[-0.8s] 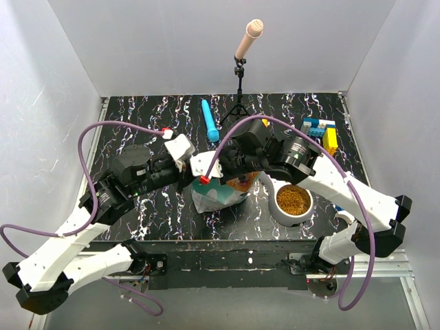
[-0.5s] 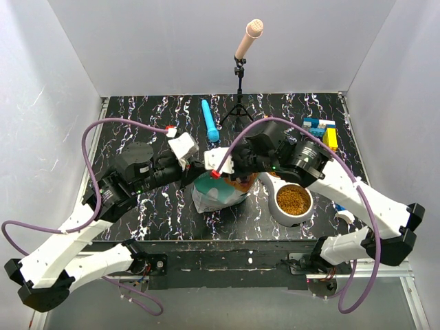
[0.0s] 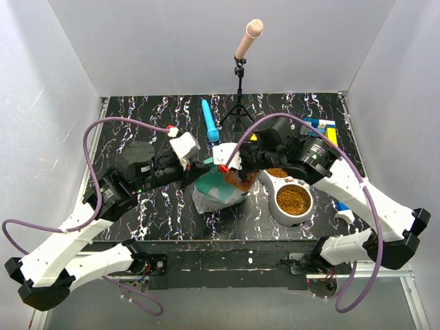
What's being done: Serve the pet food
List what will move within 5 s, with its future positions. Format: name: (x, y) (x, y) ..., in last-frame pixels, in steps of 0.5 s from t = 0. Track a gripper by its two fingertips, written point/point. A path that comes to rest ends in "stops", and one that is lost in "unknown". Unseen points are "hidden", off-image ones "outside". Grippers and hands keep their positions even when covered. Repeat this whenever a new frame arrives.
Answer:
robot's left gripper: (209, 167)/(210, 168) (214, 163)/(220, 174) (222, 158)/(225, 166) (216, 139)/(228, 161) (219, 151)/(224, 160) (220, 155)/(221, 157) (212, 156)/(213, 158) (203, 148)/(211, 161) (204, 145)/(214, 163) (201, 104)/(219, 124) (211, 135)/(223, 156)
robot's right gripper: (229, 159)/(229, 158) (243, 152)/(243, 152) (244, 152)/(244, 152) (243, 152)/(243, 152) (243, 152)/(243, 152) (246, 151)/(246, 146) (248, 147)/(248, 147) (248, 152)/(249, 140) (249, 158)/(255, 130) (264, 141)/(283, 114) (244, 156)/(250, 130)

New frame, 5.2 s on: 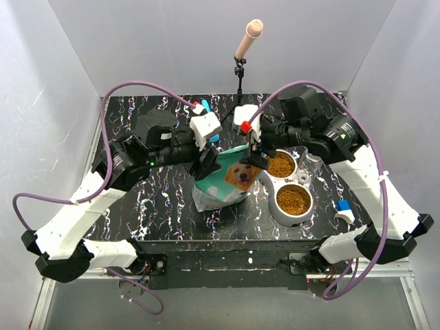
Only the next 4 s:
robot's left gripper: (211, 148)/(221, 165) (210, 156)/(216, 166) (209, 158)/(214, 167) (211, 159)/(215, 165) (212, 161)/(215, 165) (215, 163)/(216, 165) (212, 162)/(216, 169) (210, 149)/(221, 167) (173, 70)/(207, 93)
robot's right gripper: (239, 161)/(241, 136) (234, 159)/(234, 143) (234, 149)/(234, 149) (239, 159)/(239, 151) (248, 154)/(250, 142) (254, 147)/(254, 147) (266, 148)/(271, 131) (270, 149)/(281, 127) (343, 70)/(379, 75)

